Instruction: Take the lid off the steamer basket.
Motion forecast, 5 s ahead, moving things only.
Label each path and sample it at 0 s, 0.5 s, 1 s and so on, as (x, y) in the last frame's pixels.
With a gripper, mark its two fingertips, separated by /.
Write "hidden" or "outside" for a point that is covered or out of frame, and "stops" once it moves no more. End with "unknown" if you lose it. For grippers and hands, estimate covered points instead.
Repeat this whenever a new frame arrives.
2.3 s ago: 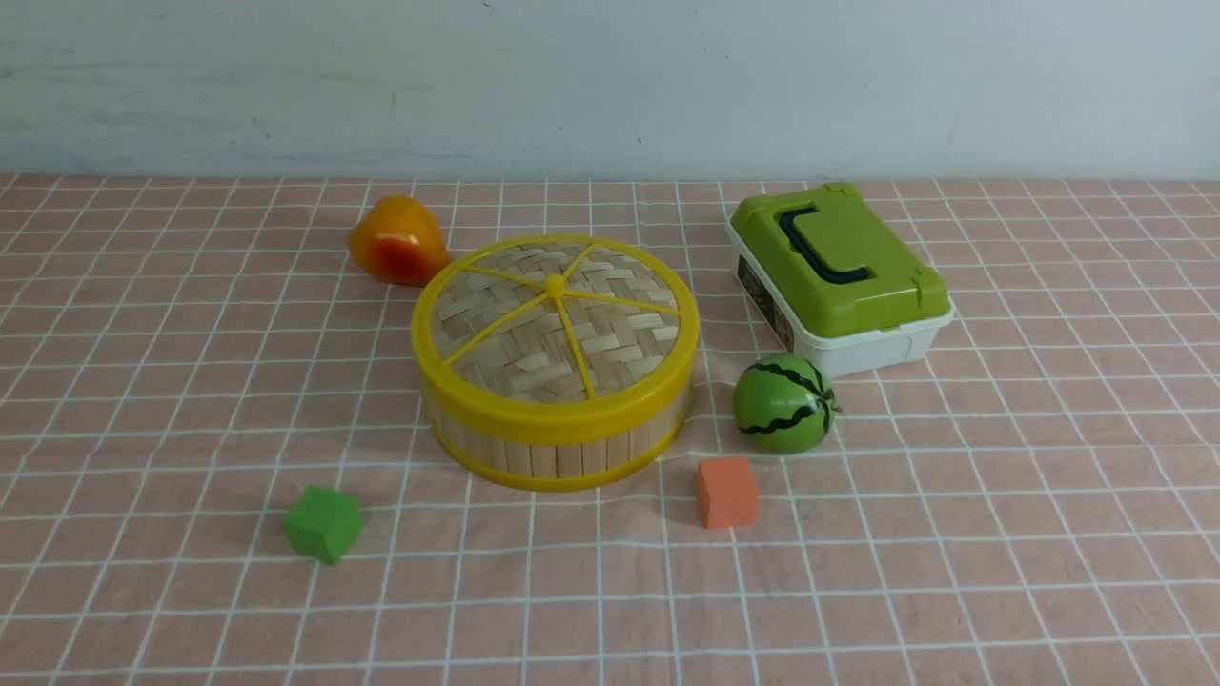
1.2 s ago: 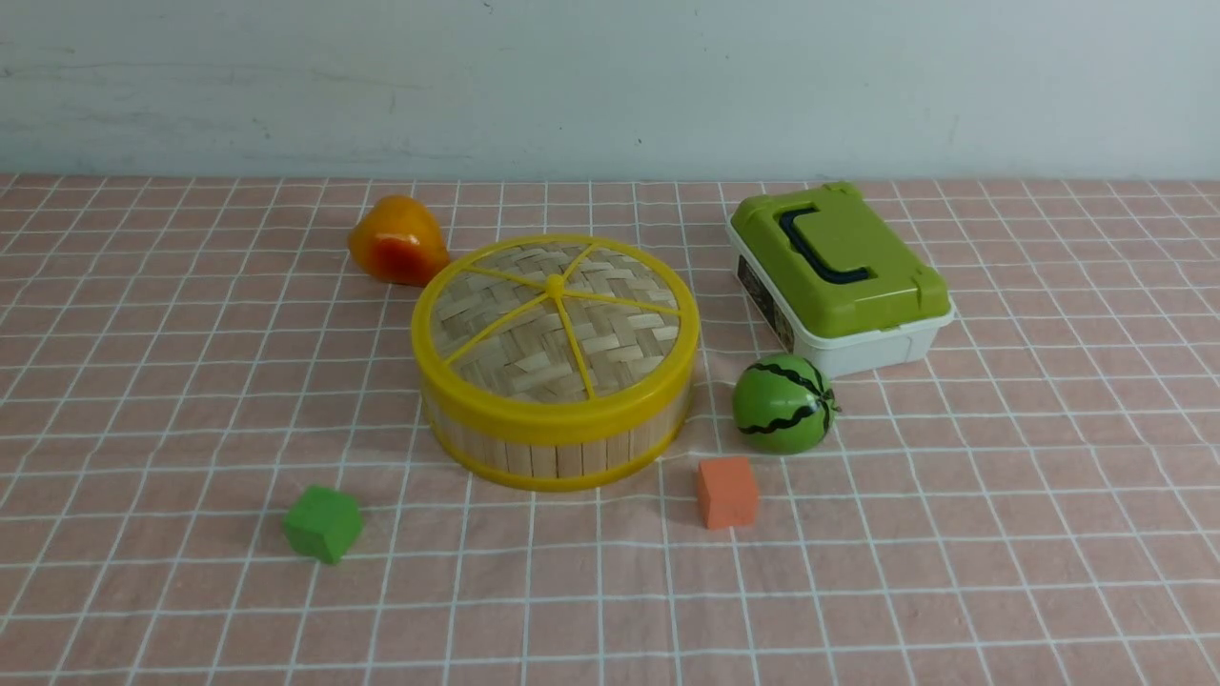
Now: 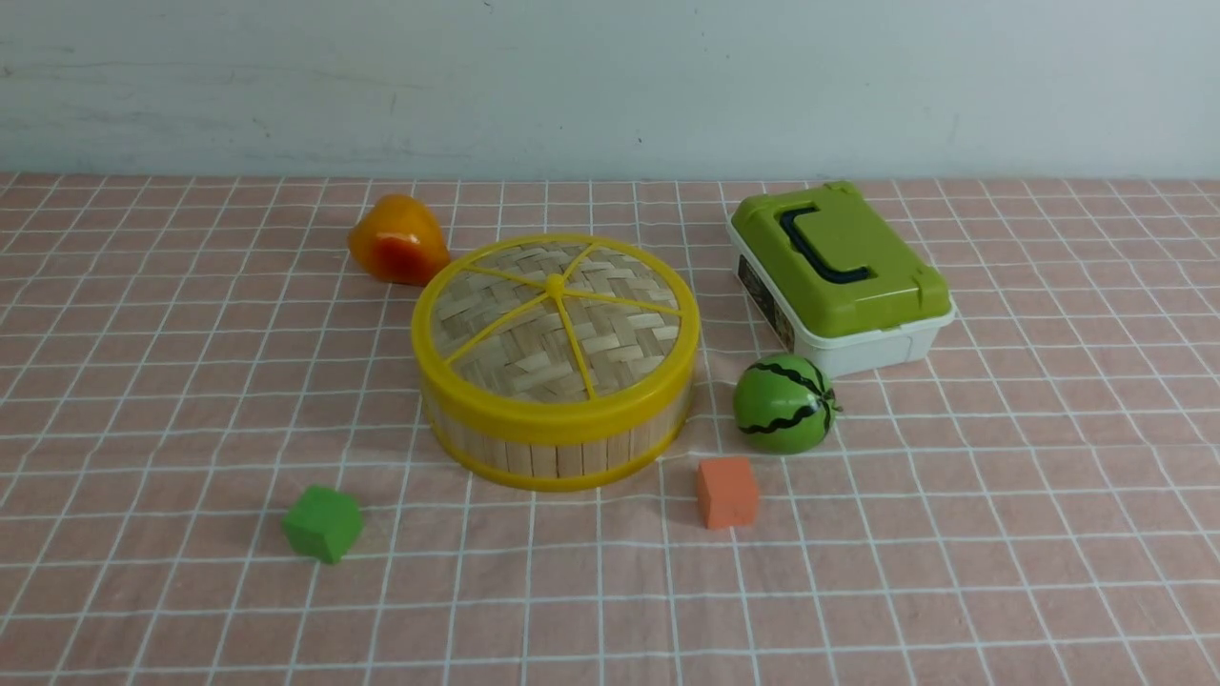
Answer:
yellow-rimmed woven steamer lid: (557, 324) (557, 324) (557, 324) (557, 324) (557, 324) (557, 324) (557, 324) (555, 292) (314, 244) (266, 324) (275, 377)
robot's left gripper: outside outside (210, 87)/(219, 84) (490, 203)/(506, 204) (544, 252)/(601, 264) (545, 247)/(602, 260) (551, 278)/(597, 291) (558, 269)/(573, 271) (285, 91)/(305, 92) (248, 321)/(264, 319) (212, 311)/(259, 305)

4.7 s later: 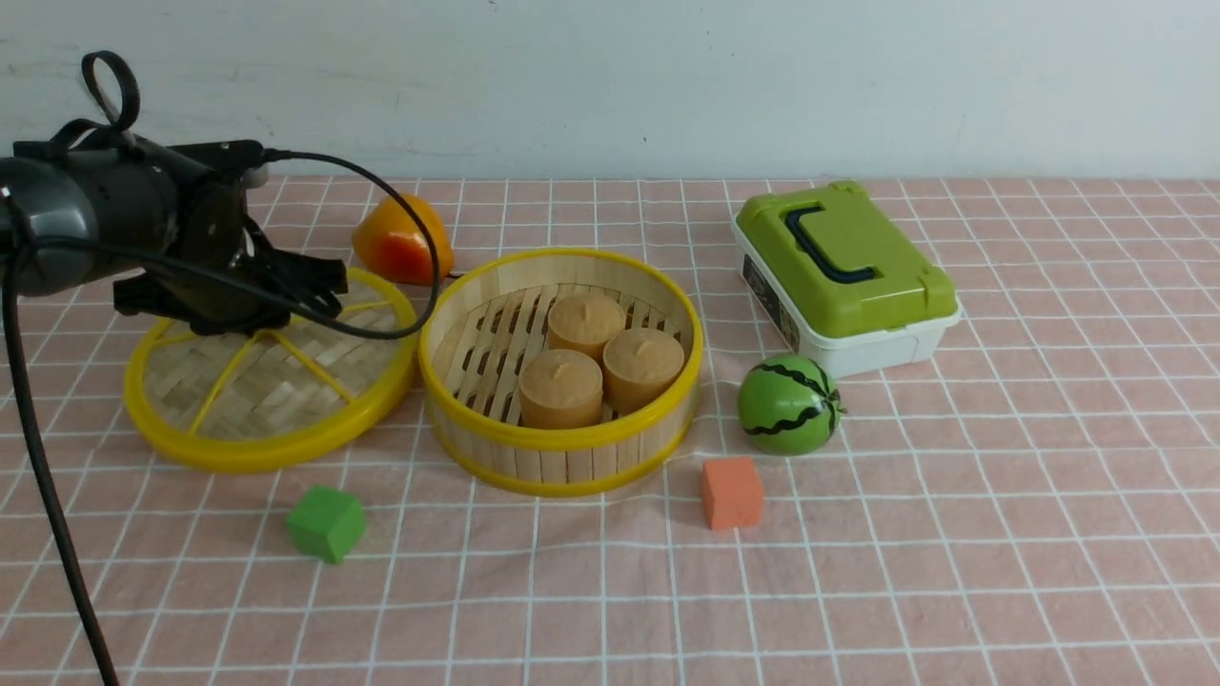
robot's left gripper: (254, 319)/(278, 317) (151, 183)/(167, 181) outside outside outside outside outside outside outside outside outside

